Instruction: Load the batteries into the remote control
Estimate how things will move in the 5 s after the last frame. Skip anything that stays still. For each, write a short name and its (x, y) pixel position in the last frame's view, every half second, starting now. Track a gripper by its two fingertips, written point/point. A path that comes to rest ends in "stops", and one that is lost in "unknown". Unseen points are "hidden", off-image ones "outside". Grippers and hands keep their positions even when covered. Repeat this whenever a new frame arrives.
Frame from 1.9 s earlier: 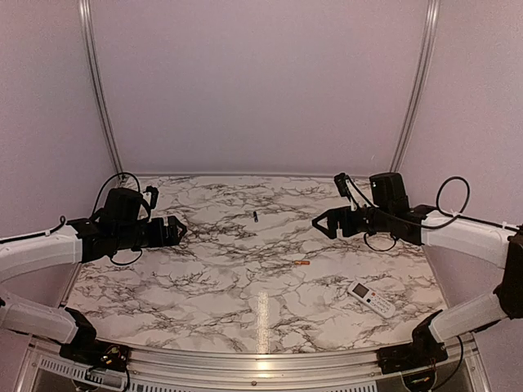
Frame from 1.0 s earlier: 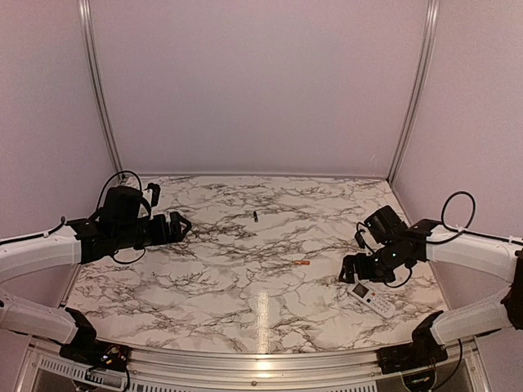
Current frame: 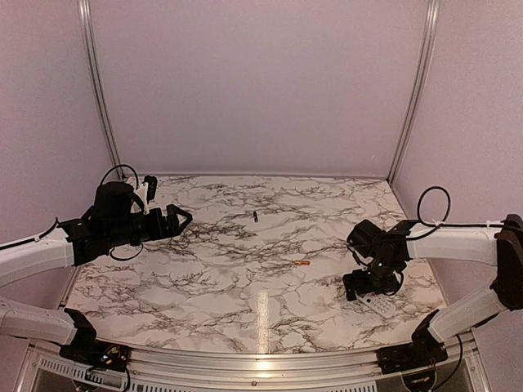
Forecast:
white remote control: (371, 300) (366, 305) (354, 305) (315, 274) (269, 232) (238, 222) (223, 216) (216, 209) (214, 212) (221, 215) (225, 215)
white battery cover: hidden hidden hidden hidden hidden hidden hidden (212, 225) (212, 228) (218, 230) (222, 230)
robot's left gripper: (167, 223)/(191, 217) (169, 223)/(193, 217) (167, 221)/(191, 214) (171, 223)/(191, 217) (199, 226)/(205, 232) (225, 233)/(227, 245) (232, 231)/(233, 238) (222, 222)/(226, 227) (213, 226)/(223, 230) (219, 230)/(231, 236) (223, 229)/(236, 234)
robot's right gripper: (348, 298)/(379, 291) (345, 301)/(368, 296) (342, 306)/(357, 302) (300, 261)/(312, 260) (249, 211)/(256, 212) (222, 203)/(223, 202) (219, 203)/(218, 203) (218, 202)/(223, 201) (221, 208)/(232, 208) (216, 204)/(227, 204) (220, 209)/(226, 210)

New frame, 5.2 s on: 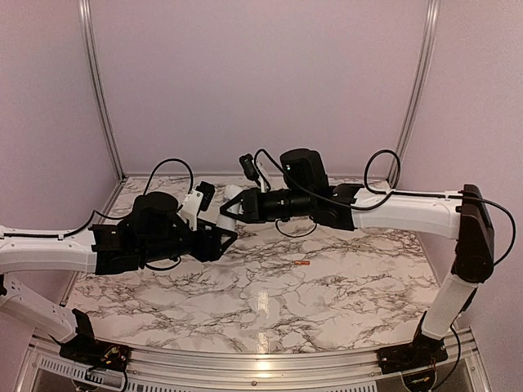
white remote control: (227, 216) (244, 219) (250, 237) (253, 249) (254, 253) (253, 254) stops
white battery cover: (223, 230) (240, 235) (248, 253) (253, 265) (253, 268) (253, 269) stops
robot's left gripper: (218, 228)/(237, 236) (187, 207)/(212, 225) (204, 235)/(226, 270) (214, 242)/(232, 278) (226, 240)/(242, 275) (232, 242)/(246, 277) (234, 239)/(248, 275) (237, 245)/(249, 283) (238, 247)/(250, 285) stops
robot's right gripper: (223, 210)/(227, 210) (240, 212)/(242, 212) (245, 230)/(247, 230) (250, 244)/(251, 245) (249, 245)/(250, 246) (248, 246)/(249, 247) (247, 249)/(248, 250) stops

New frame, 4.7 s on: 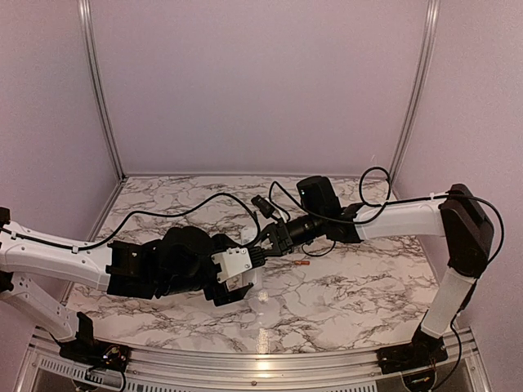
robot's left gripper: (240, 248)/(251, 286) (239, 246)/(251, 281) (239, 241)/(252, 280) (239, 243)/(252, 281) (238, 245)/(252, 284) (237, 245)/(250, 281) (237, 245)/(249, 278) (233, 233)/(246, 265) (236, 240)/(249, 281) (235, 247)/(248, 287) (234, 247)/(247, 284)

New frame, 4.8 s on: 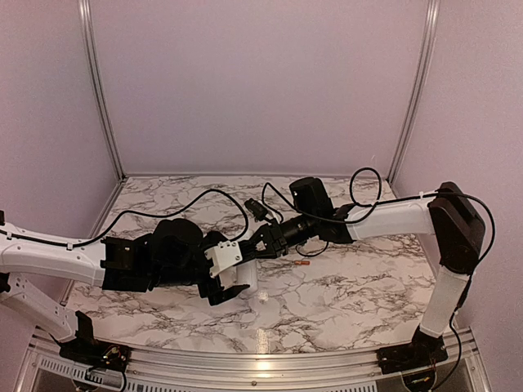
white remote control: (246, 261) (245, 258) (246, 257) (251, 254) (254, 254) (257, 252) (259, 251) (260, 252) (262, 252) (294, 239) (308, 234)
white battery cover: (247, 276) (245, 275) (244, 271) (248, 269) (250, 267) (252, 264) (254, 263) (247, 272) (233, 294) (233, 306) (233, 307)
robot's left gripper: (235, 247)/(247, 286) (234, 245)/(246, 282) (233, 238)/(246, 276) (230, 238)/(245, 275) (228, 240)/(244, 276) (227, 242)/(246, 272) (243, 248)/(265, 266) (239, 253)/(258, 268) (240, 254)/(254, 263) (219, 244)/(237, 253) (240, 207)/(262, 214)
robot's right gripper: (240, 254)/(241, 256) (239, 252)/(240, 253) (240, 250)/(242, 252) (245, 246)/(247, 248) (250, 243)/(251, 246) (252, 243)/(254, 246) (256, 242)/(258, 245) (257, 243)/(259, 246) (258, 242)/(259, 245) (292, 224)/(294, 227) (309, 226)/(310, 229)

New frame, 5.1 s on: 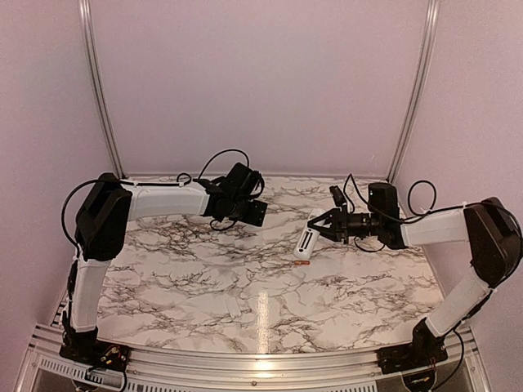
white remote control: (310, 234) (310, 234) (311, 234) (311, 234) (307, 236) (306, 233) (308, 231) (308, 231) (311, 229) (318, 222) (320, 225)
black battery: hidden (255, 216) hidden hidden hidden hidden hidden hidden hidden (230, 256) (233, 251)
robot's left gripper: (241, 209)/(262, 215) (241, 205)/(261, 208) (243, 211)/(260, 213) (245, 217)/(247, 218) (194, 238)/(196, 238) (203, 262)/(205, 260) (211, 268)/(212, 266) (215, 273)/(219, 267) (217, 272)/(228, 259) (197, 214)/(230, 213) (221, 197)/(233, 221)
robot's right gripper: (309, 224)/(310, 227) (309, 223)/(311, 225) (310, 224)/(311, 226) (310, 224)/(311, 226) (306, 227)/(307, 229) (304, 224)/(306, 226) (306, 222)/(307, 224) (306, 221)/(307, 223) (306, 222)/(308, 224) (318, 212)/(319, 214) (319, 215)/(319, 218)

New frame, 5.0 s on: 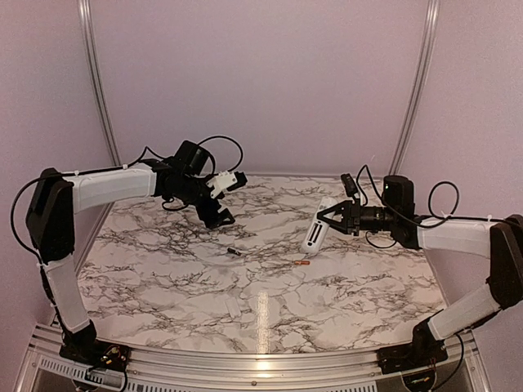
white remote control: (320, 225) (320, 226) (320, 227) (320, 225) (317, 225) (298, 234) (277, 255) (269, 263) (268, 265) (266, 268) (265, 268)
black battery: (234, 251) (236, 246) (242, 244) (244, 243) (241, 229) (217, 194) (239, 244) (257, 261) (256, 271) stops
robot's left gripper: (223, 198)/(233, 223) (235, 227)/(235, 248) (245, 235)/(244, 251) (243, 241)/(243, 246) (236, 238)/(237, 240) (214, 196)/(216, 198) (235, 248)/(237, 248) (255, 265)/(257, 265) (254, 273)/(257, 274) stops
robot's right gripper: (319, 215)/(319, 218) (318, 216)/(319, 218) (318, 217)/(319, 219) (318, 216)/(319, 218) (317, 216)/(318, 218) (296, 225)/(297, 227) (273, 245)/(275, 247) (267, 252)/(268, 255) (267, 254)/(268, 257) (263, 259)/(265, 262) (263, 258)/(264, 261)

